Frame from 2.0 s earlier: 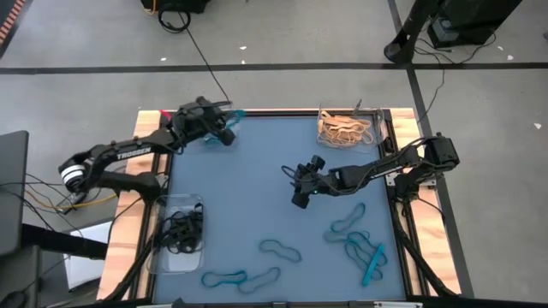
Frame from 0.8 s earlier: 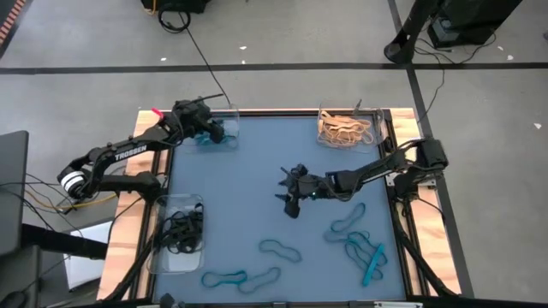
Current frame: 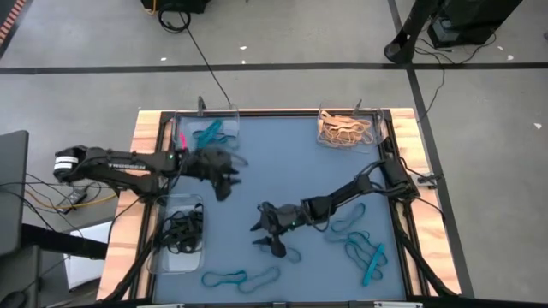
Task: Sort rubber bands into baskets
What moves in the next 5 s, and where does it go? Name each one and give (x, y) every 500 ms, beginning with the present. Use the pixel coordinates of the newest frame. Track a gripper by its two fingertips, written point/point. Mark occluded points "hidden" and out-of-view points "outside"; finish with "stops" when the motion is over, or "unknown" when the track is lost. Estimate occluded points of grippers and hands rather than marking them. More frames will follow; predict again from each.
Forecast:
teal rubber band: (224, 278) (224, 278) (224, 278) (225, 278) (228, 275) (240, 261) (245, 254) (248, 243) (250, 228) (253, 228) hidden
robot's left gripper: (240, 174)/(242, 181) (231, 229)/(229, 237) (233, 260)/(231, 270) (233, 267)/(230, 276) (232, 268)/(232, 268) (243, 255)/(243, 255) (249, 250)/(249, 251) (250, 241)/(250, 245) (250, 224)/(252, 233) (253, 227)/(253, 227) (236, 187)/(236, 187)
robot's right gripper: (253, 244)/(251, 231) (259, 253)/(257, 239) (260, 253)/(259, 240) (261, 251)/(260, 238) (262, 253)/(260, 240) (258, 262)/(255, 246) (256, 257)/(255, 250) (253, 240)/(253, 239) (257, 223)/(257, 222) (258, 223)/(258, 220) (271, 232)/(274, 218)

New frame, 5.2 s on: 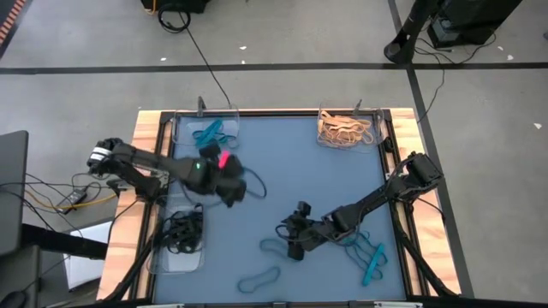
robot's left gripper: (230, 167)/(230, 167) (213, 129)/(213, 129) (206, 112)/(207, 113) (197, 106)/(202, 111) (205, 112)/(213, 120) (241, 150)/(245, 161) (263, 195)/(265, 208) (266, 206)/(267, 218) (269, 211)/(269, 223) (276, 224)/(275, 236) (275, 229)/(274, 238)
robot's right gripper: (279, 236)/(282, 222) (281, 242)/(284, 229) (283, 246)/(285, 233) (283, 248)/(285, 234) (286, 255)/(287, 242) (290, 251)/(291, 240) (295, 250)/(297, 240) (293, 255)/(295, 245) (288, 249)/(288, 248) (277, 238)/(277, 237) (278, 230)/(279, 230)

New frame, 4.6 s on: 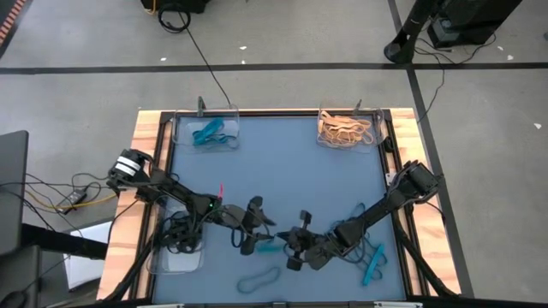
teal rubber band: (276, 246) (276, 244) (276, 242) (276, 239) (275, 231) (272, 224) (261, 200) (233, 151) (218, 128) (218, 130) (220, 134)
robot's left gripper: (276, 226)/(274, 238) (275, 229)/(274, 238) (276, 231)/(276, 233) (276, 226)/(276, 232) (276, 214)/(277, 227) (277, 226)/(277, 228) (271, 198)/(271, 199) (244, 143)/(245, 144) (223, 119)/(223, 119) (210, 120)/(218, 124) (221, 135)/(230, 142)
robot's right gripper: (277, 235)/(277, 234) (279, 230)/(279, 229) (279, 227)/(279, 227) (278, 224)/(278, 223) (279, 226)/(279, 225) (279, 226)/(279, 226) (287, 231)/(290, 223) (288, 232)/(291, 223) (288, 231)/(292, 223) (290, 232)/(293, 224) (284, 243)/(287, 234)

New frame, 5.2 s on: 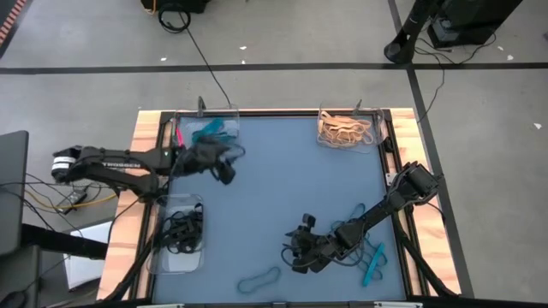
teal rubber band: (259, 280) (259, 280) (259, 280) (259, 280) (259, 280) (259, 279) (259, 278) (259, 228) (241, 160) (224, 121) (211, 132)
robot's left gripper: (231, 148)/(238, 157) (248, 206)/(249, 218) (254, 254)/(251, 267) (260, 266)/(257, 279) (258, 269)/(255, 282) (255, 277)/(254, 280) (258, 278)/(257, 279) (259, 231)/(259, 231) (237, 157)/(238, 157) (218, 117)/(218, 117) (206, 113)/(208, 113)
robot's right gripper: (283, 244)/(286, 235) (278, 264)/(277, 254) (283, 276)/(282, 265) (280, 266)/(280, 255) (281, 265)/(281, 255) (281, 265)/(281, 254) (281, 265)/(281, 254) (281, 265)/(281, 254) (283, 267)/(283, 256) (287, 268)/(289, 258) (290, 267)/(292, 257)

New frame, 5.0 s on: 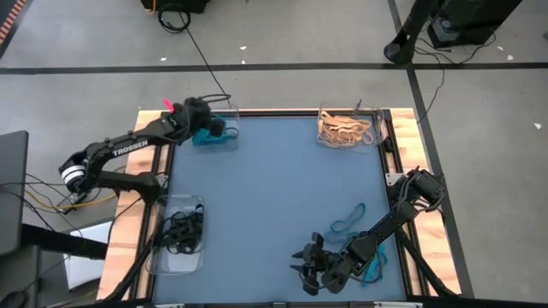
teal rubber band: (348, 218) (348, 218) (348, 218) (348, 218) (348, 218) (344, 216) (322, 203) (300, 191) (280, 178) (270, 166) (261, 155)
robot's left gripper: (206, 113)/(208, 113) (202, 118)/(209, 122) (244, 132)/(248, 139) (260, 173)/(261, 183) (277, 211)/(276, 222) (279, 213)/(278, 224) (279, 208)/(279, 219) (280, 188)/(282, 198) (281, 173)/(284, 182) (278, 164)/(282, 173) (274, 161)/(275, 162)
robot's right gripper: (290, 267)/(292, 257) (291, 268)/(293, 258) (298, 270)/(301, 260) (312, 251)/(316, 243) (347, 233)/(350, 225) (345, 225)/(345, 217) (334, 218)/(334, 218) (301, 188)/(301, 188) (286, 169)/(286, 169) (285, 165)/(285, 164) (282, 168)/(283, 165)

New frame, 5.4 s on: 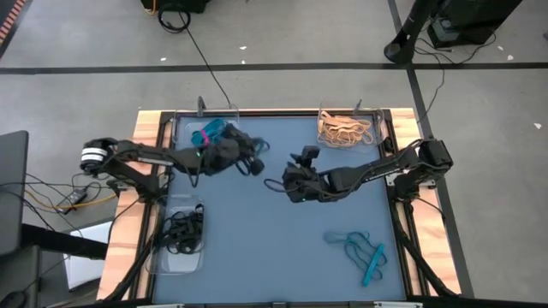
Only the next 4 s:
teal rubber band: (253, 145) (233, 137) (216, 131) stops
teal rubber band: (346, 237) (346, 237) (346, 237) (346, 237) hidden hidden hidden hidden (316, 212)
robot's left gripper: (262, 140)/(262, 140) (224, 104)/(224, 104) (200, 115)/(201, 115) (195, 120)/(203, 124) (228, 126)/(236, 133) (268, 168)/(271, 181) (279, 187)/(280, 199) (292, 196)/(292, 209) (306, 198)/(307, 211)
robot's right gripper: (288, 162)/(291, 155) (303, 170)/(306, 162) (313, 182)/(316, 174) (336, 202)/(336, 192) (351, 217)/(353, 206) (343, 241)/(345, 230) (348, 235)/(349, 226) (338, 224)/(338, 223) (321, 200)/(321, 200)

